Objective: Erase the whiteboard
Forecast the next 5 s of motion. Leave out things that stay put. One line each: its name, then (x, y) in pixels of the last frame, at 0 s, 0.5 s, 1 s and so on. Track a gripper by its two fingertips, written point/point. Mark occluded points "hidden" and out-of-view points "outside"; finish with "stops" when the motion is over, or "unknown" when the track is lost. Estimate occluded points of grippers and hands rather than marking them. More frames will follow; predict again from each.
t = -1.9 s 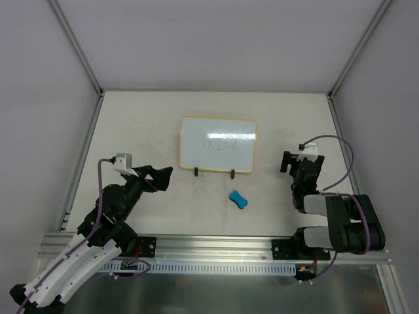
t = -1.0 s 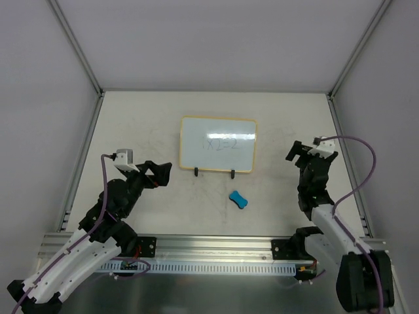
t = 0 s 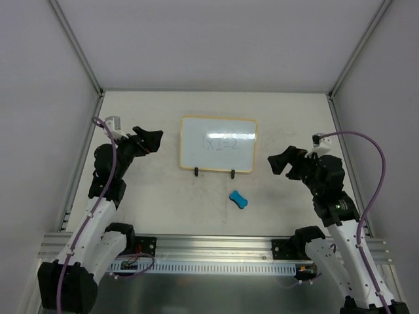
robot's left gripper: (144, 134)/(161, 131) (147, 119)/(156, 116) (157, 115)/(163, 114) (169, 123)/(173, 124) (175, 128)/(178, 130) (187, 129)/(188, 131) (191, 134)/(190, 135) stops
robot's right gripper: (269, 157)/(288, 160) (243, 173)/(263, 168) (235, 185)/(253, 175) (232, 195)/(249, 184) (233, 199)/(249, 189) (231, 201)/(247, 191) (231, 203)/(247, 193) (234, 199)/(247, 192) (232, 201)/(241, 194) (236, 200)/(240, 197) (208, 164)/(213, 161)

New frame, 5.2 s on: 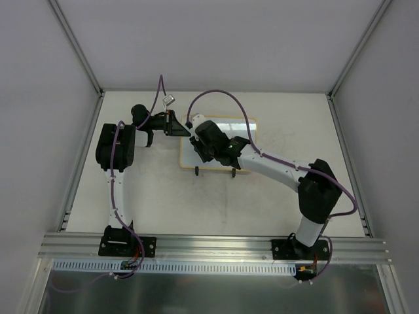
robot's right gripper: (201, 152)/(205, 149) (205, 133)/(209, 130) (205, 134)/(210, 131) (206, 148)/(210, 145) (206, 160)/(210, 158) (216, 140)/(221, 138) (218, 136)/(223, 135) (212, 160)/(217, 159) (220, 155)/(224, 154) (237, 144)/(242, 143) (248, 142)/(252, 141)

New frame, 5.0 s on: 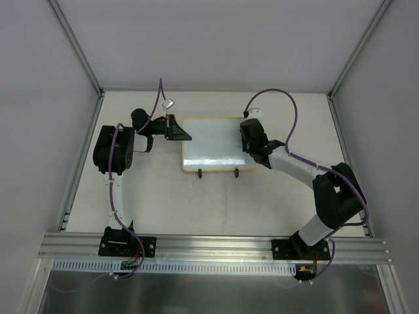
robot's right gripper: (248, 142)/(252, 141) (236, 147)/(241, 146) (221, 149)/(226, 148) (202, 155)/(207, 154) (196, 158)/(201, 156) (210, 170)/(215, 167) (238, 199)/(243, 197) (235, 204)/(247, 200) (231, 205)/(249, 199) stops

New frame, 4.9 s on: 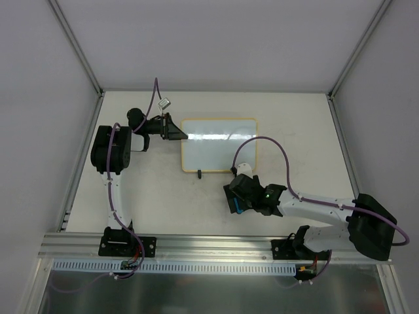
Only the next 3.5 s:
robot's left gripper: (188, 137)/(187, 137) (172, 137)/(172, 135) (164, 126)/(164, 126) (153, 115)/(157, 117) (160, 140)/(166, 142) (154, 160)/(162, 161) (153, 166)/(170, 171) (153, 166)/(170, 171)
robot's right gripper: (231, 204)/(248, 197) (230, 203)/(248, 196) (229, 191)/(247, 183) (242, 175)/(260, 167) (252, 171)/(274, 165) (253, 179)/(274, 174) stops

